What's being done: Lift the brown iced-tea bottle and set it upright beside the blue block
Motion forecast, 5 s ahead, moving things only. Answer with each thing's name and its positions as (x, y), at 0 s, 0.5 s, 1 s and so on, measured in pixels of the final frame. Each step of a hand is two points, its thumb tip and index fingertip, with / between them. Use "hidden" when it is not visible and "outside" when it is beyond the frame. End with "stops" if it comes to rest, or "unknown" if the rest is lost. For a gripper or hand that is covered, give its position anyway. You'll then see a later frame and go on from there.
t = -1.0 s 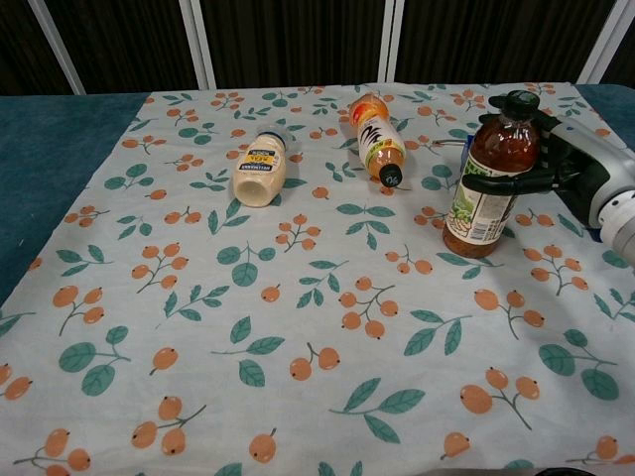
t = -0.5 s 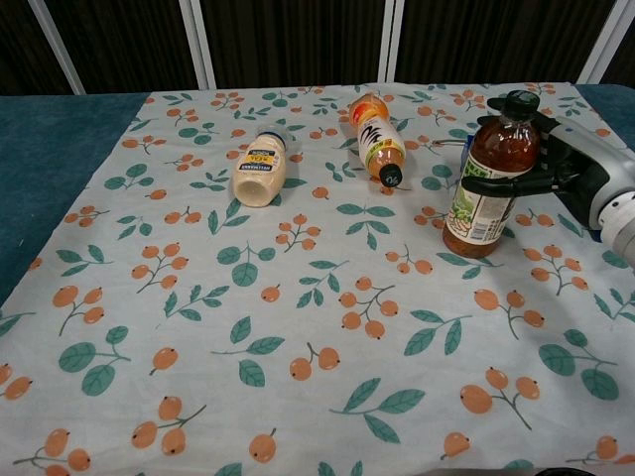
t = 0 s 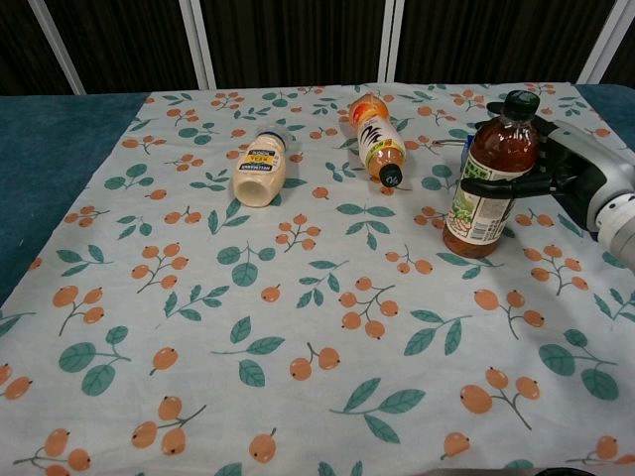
brown iced-tea bottle: (491, 180) (490, 181) (497, 154) (506, 82) (502, 8) hidden (537, 9) (537, 42) hidden (538, 2) (566, 24)
five-fingered robot hand: (463, 184)/(488, 107) (459, 186)/(483, 121) (466, 151)/(485, 103) (472, 95)/(493, 43) outside outside outside (497, 57)/(501, 2) outside outside (533, 34)/(538, 0)

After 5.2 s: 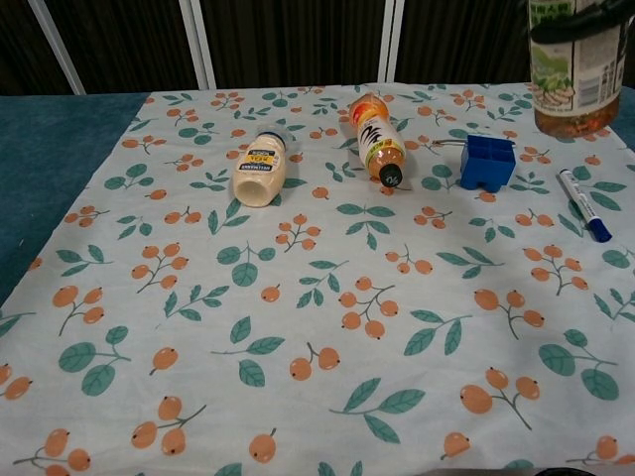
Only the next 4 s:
brown iced-tea bottle: (577, 33) hidden hidden (575, 32) (537, 117) (523, 169) (506, 183) (522, 191) (525, 192)
five-fingered robot hand: (533, 34)/(538, 0) outside outside (541, 24)/(551, 0) (499, 126)/(519, 68) (490, 173)/(504, 115) (470, 193)/(481, 117) (540, 161)/(547, 101) outside

